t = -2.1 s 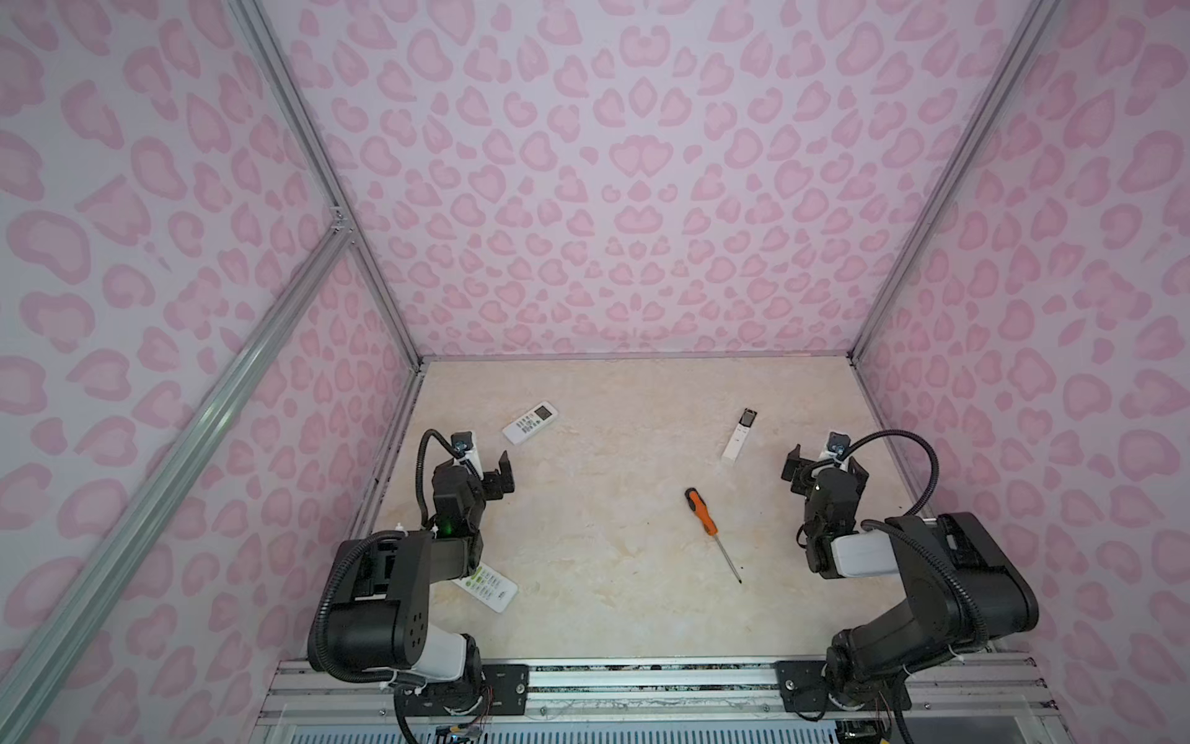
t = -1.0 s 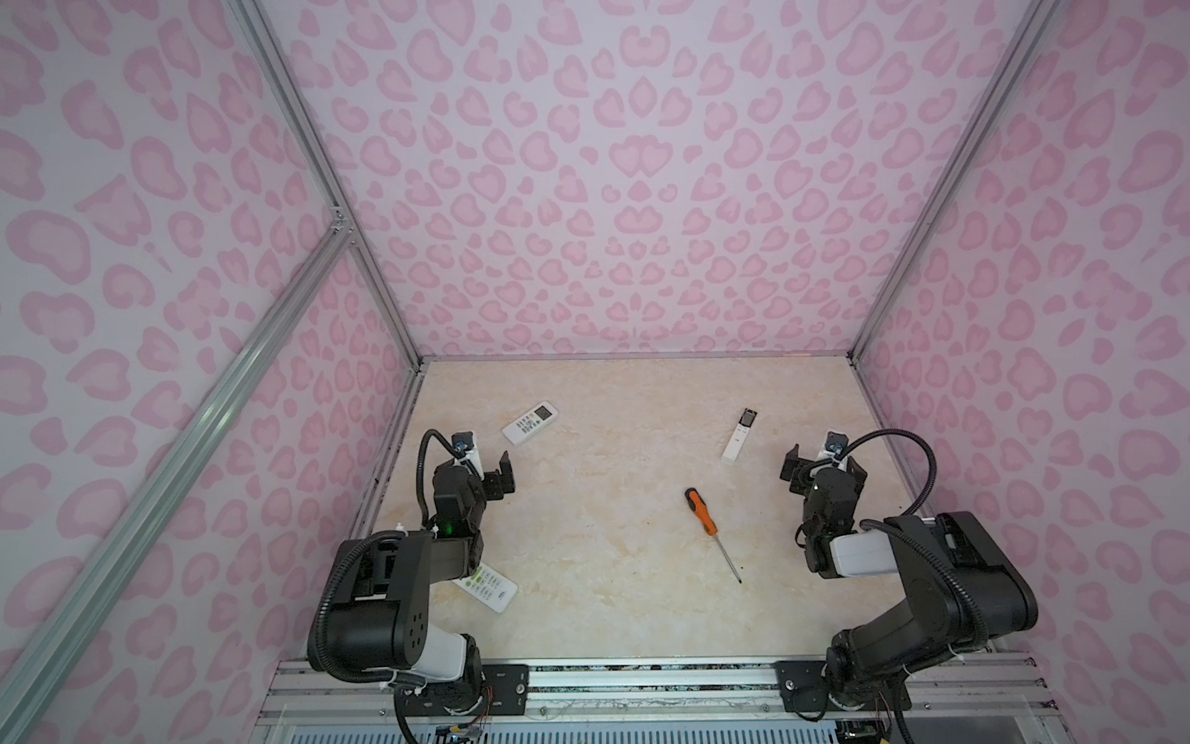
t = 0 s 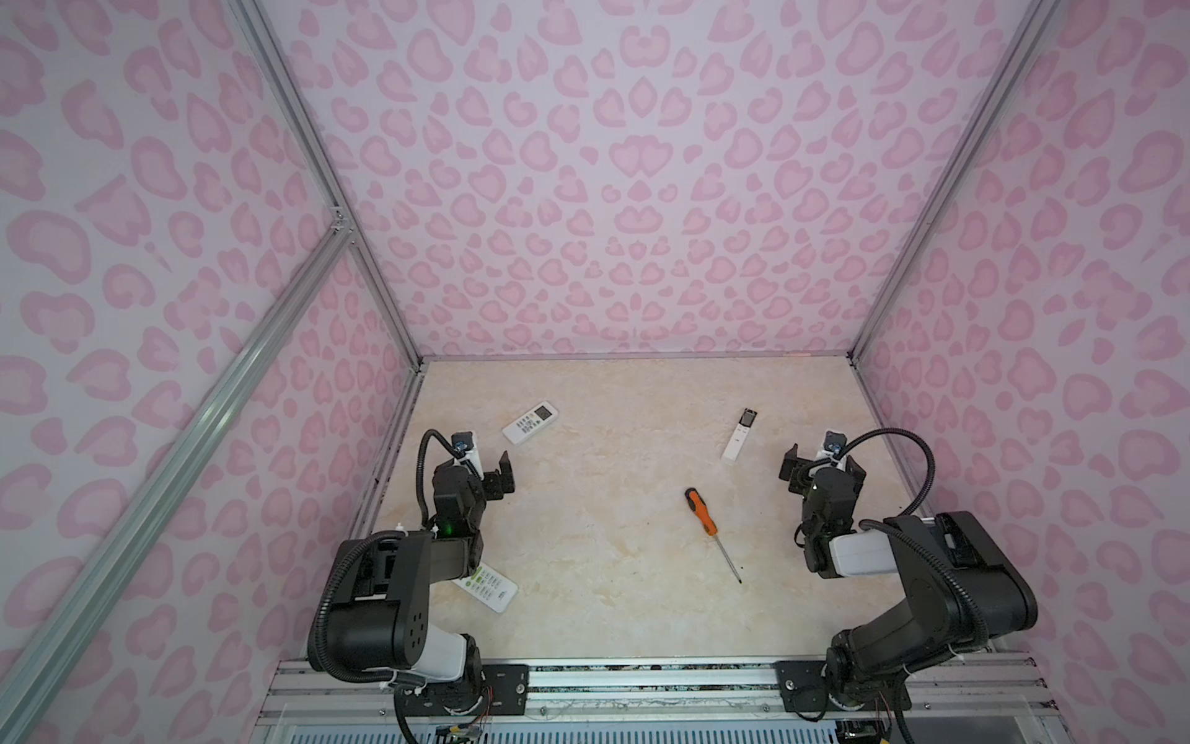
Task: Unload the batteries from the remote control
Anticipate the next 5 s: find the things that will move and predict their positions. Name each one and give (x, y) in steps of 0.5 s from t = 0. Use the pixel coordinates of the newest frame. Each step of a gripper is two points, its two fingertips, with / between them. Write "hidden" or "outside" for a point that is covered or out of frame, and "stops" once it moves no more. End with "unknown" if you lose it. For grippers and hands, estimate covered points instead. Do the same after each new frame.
white remote with green buttons: (480, 580) (480, 580) (480, 580) (480, 580) (480, 580) (480, 580) (489, 577) (495, 573) (498, 581) (500, 582) (510, 566)
robot's left gripper: (462, 457)/(505, 454) (443, 432)/(491, 426) (399, 470)/(447, 444) (436, 571)/(474, 529) (451, 587)/(484, 548) (458, 593)/(483, 561) (470, 578)/(488, 553) (474, 573)/(495, 550) (473, 586)/(503, 559) (479, 588)/(501, 570) (495, 568)/(515, 547)
robot's right gripper: (797, 448)/(847, 459) (795, 414)/(848, 422) (698, 450)/(743, 446) (605, 521)/(641, 506) (574, 549)/(608, 531) (574, 548)/(609, 532) (574, 546)/(609, 533) (572, 544)/(607, 531) (573, 544)/(607, 532) (571, 544)/(605, 533) (569, 551)/(602, 540)

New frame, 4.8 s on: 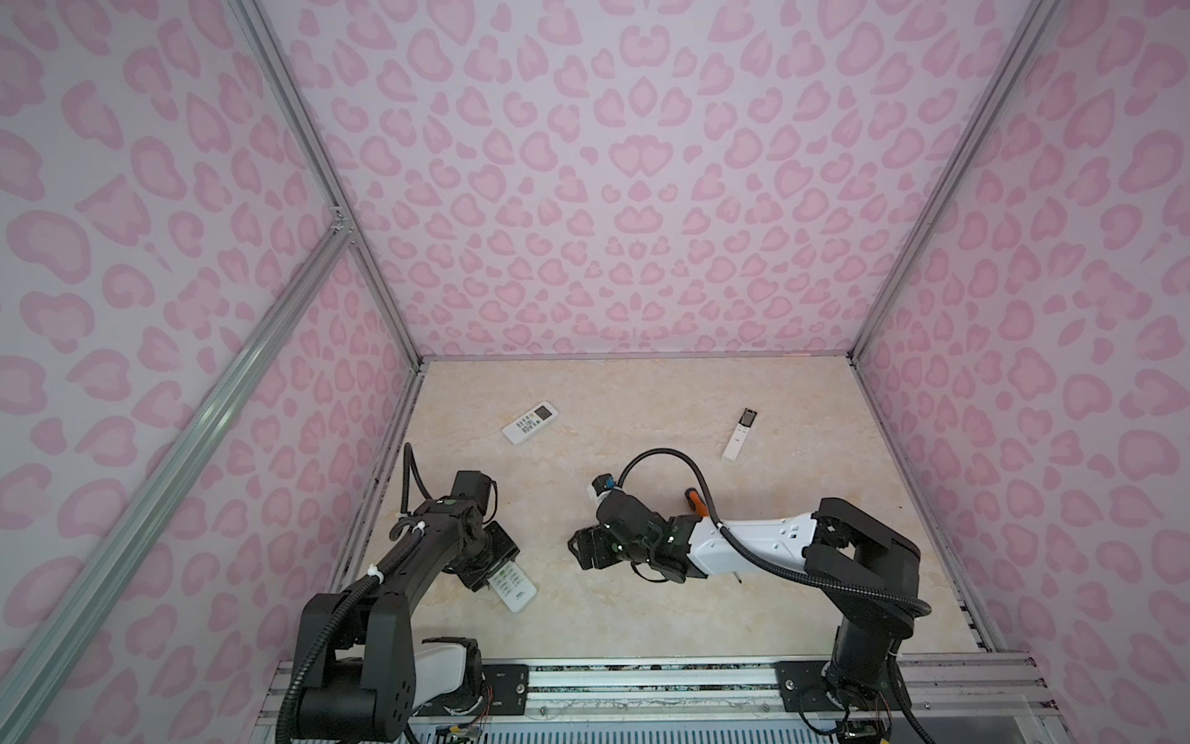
white remote with green buttons: (506, 578) (517, 547) (526, 536) (530, 530) (538, 514) (545, 495) (545, 498) (545, 504) (549, 490) (559, 458) (575, 441)
small white battery cover: hidden hidden hidden hidden hidden hidden hidden hidden hidden (583, 472) (599, 454)
robot's left gripper: (489, 579)/(510, 559) (502, 548)/(521, 527) (512, 535)/(530, 514) (518, 528)/(537, 509) (522, 522)/(544, 501) (518, 488)/(539, 463) (526, 502)/(541, 475) (533, 502)/(542, 484) (537, 474)/(541, 468) (542, 438)/(545, 433) (561, 417)/(564, 414)
robot's right gripper: (570, 545)/(604, 534) (548, 560)/(575, 552) (541, 561)/(561, 558) (541, 537)/(550, 536) (546, 534)/(550, 533) (567, 517)/(572, 513) (575, 520)/(579, 514) (567, 522)/(570, 516) (563, 512)/(586, 487) (604, 460)/(628, 458) (595, 448)/(610, 455)

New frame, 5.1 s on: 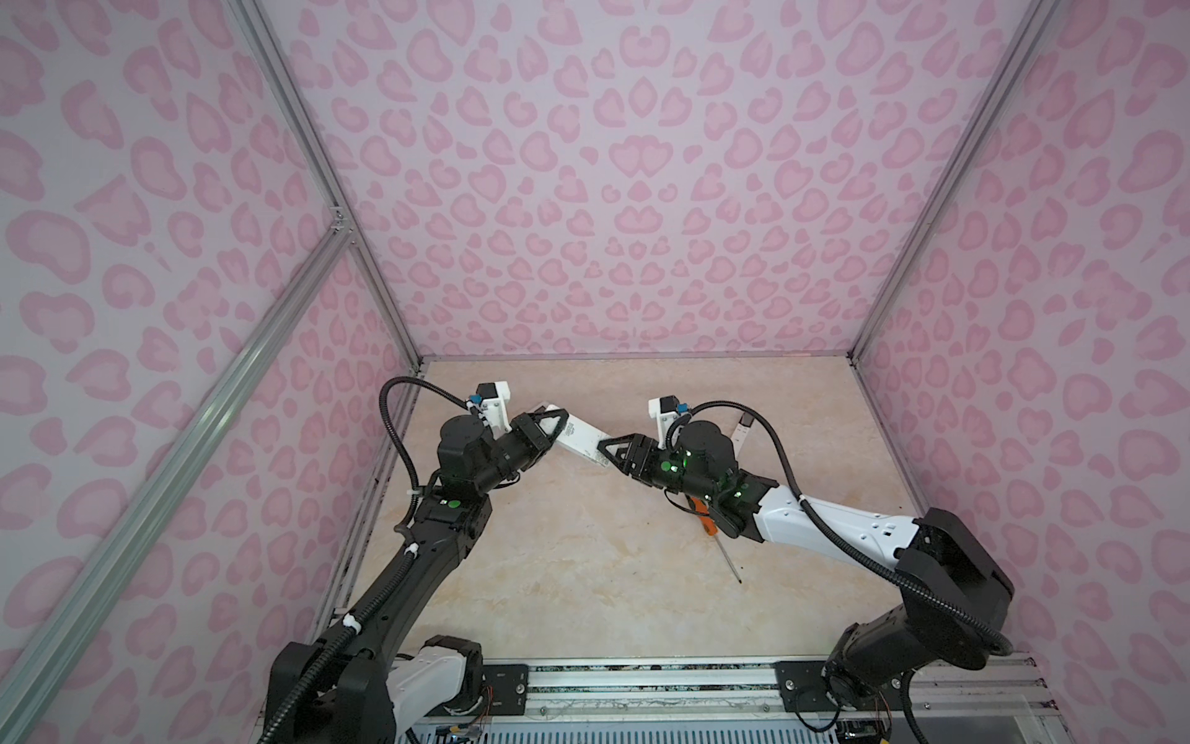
white remote with green buttons: (578, 437) (580, 439) (578, 437) (578, 441) (589, 435) (597, 443) (589, 464) (583, 477) (581, 479) (577, 480) (571, 480)
small white battery cover: (602, 450) (604, 452) (604, 452) (604, 454) (610, 445) (621, 424) hidden hidden hidden hidden (669, 439)
robot's left gripper: (564, 416)/(566, 413) (565, 420)/(568, 416) (562, 418)/(565, 415) (561, 422)/(564, 418) (576, 416)/(579, 411) (583, 425)/(585, 420) (576, 448)/(579, 443) (573, 463)/(575, 458) (569, 470)/(573, 462) (564, 471)/(576, 453) (544, 474)/(572, 451)
robot's right gripper: (599, 445)/(612, 452) (603, 447)/(611, 454) (603, 450)/(609, 455) (603, 451)/(608, 455) (608, 441)/(610, 444) (619, 424)/(621, 425) (652, 419)/(656, 420) (660, 424)/(664, 423) (659, 441)/(671, 437) (656, 439)/(672, 433) (675, 469)/(694, 465)

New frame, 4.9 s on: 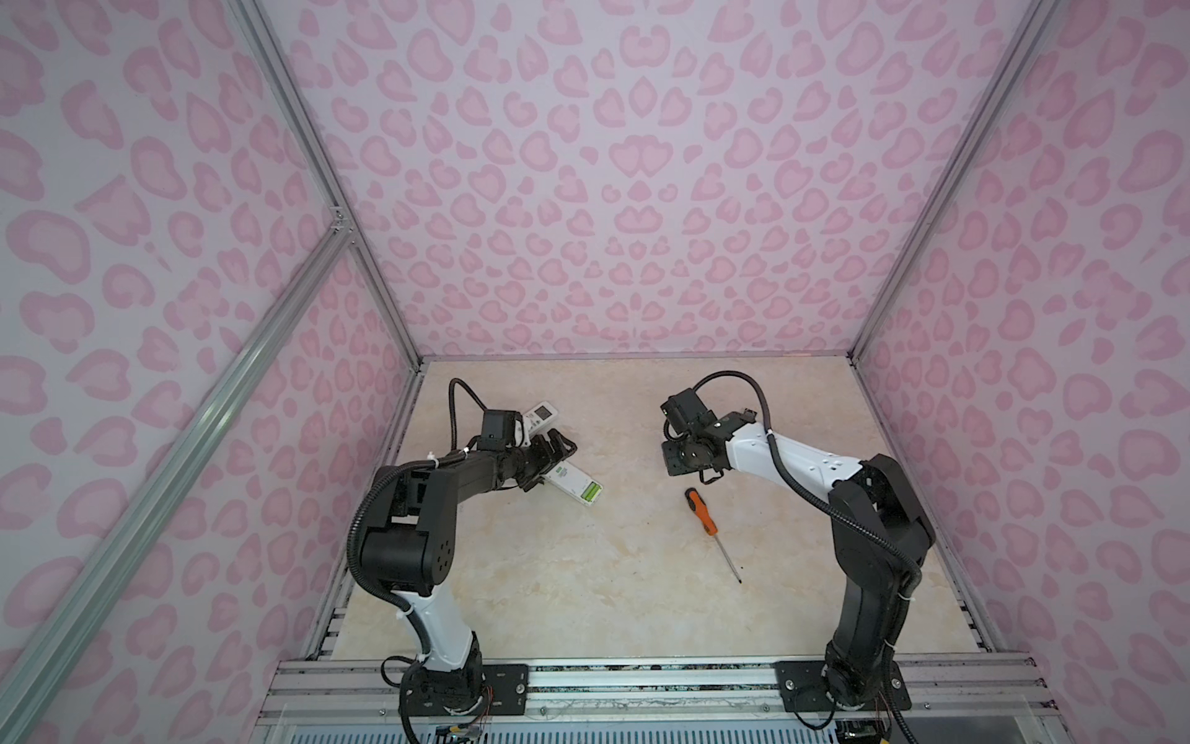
orange-handled screwdriver: (710, 530) (710, 530) (710, 530) (708, 531) (695, 521) (677, 502) (662, 487) (663, 487) (663, 487) (660, 482) (651, 469)
robot's left gripper: (548, 472)/(574, 449) (548, 476)/(584, 461) (543, 467)/(583, 459) (535, 448)/(578, 443) (542, 474)/(586, 472) (610, 490)/(645, 500) (639, 507)/(663, 515) (659, 498)/(660, 499) (661, 504)/(663, 504) (602, 485)/(625, 491) (547, 488)/(567, 476)
robot's right gripper: (670, 461)/(689, 457) (684, 492)/(704, 489) (687, 502)/(707, 500) (686, 508)/(704, 507) (688, 501)/(696, 501) (680, 466)/(689, 469) (660, 456)/(668, 460) (658, 442)/(674, 452) (658, 454)/(666, 458) (661, 451)/(671, 453) (642, 443)/(652, 444)

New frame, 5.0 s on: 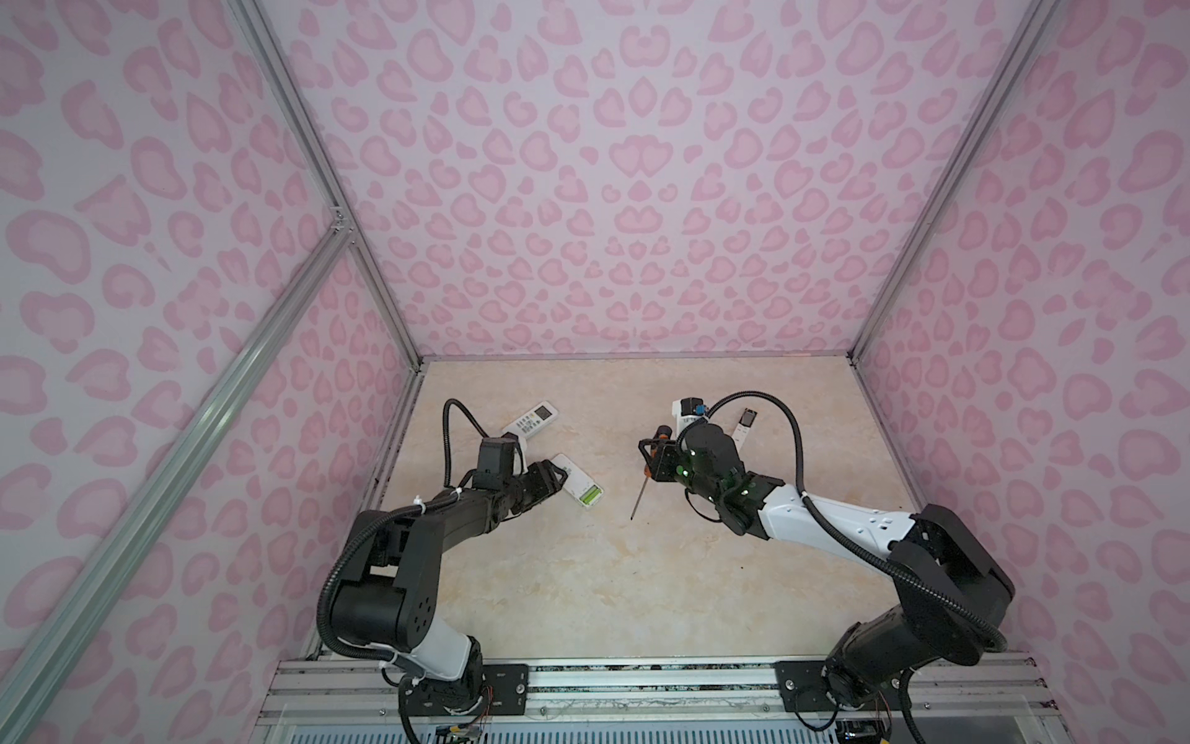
white remote with green buttons: (575, 478) (597, 476) (613, 481) stops
orange-handled screwdriver: (651, 469) (658, 472) (650, 470) (650, 462) (648, 458) (640, 458) (631, 460) (625, 463) (623, 467) (634, 461) (643, 459)
robot's left gripper: (547, 488)/(567, 476) (586, 480)/(601, 469) (603, 483)/(617, 473) (604, 490)/(618, 479) (605, 492)/(617, 481) (604, 499)/(616, 489) (610, 503)/(618, 496) (611, 507)/(619, 499) (610, 512)/(614, 507) stops
robot's right gripper: (642, 443)/(652, 444) (649, 447)/(660, 448) (640, 444)/(651, 444) (643, 437)/(654, 438) (634, 434)/(645, 433) (627, 434)/(638, 432) (619, 437)/(630, 434) (612, 440)/(624, 436) (606, 443)/(618, 438) (620, 437)/(632, 435) (632, 433)/(643, 434)

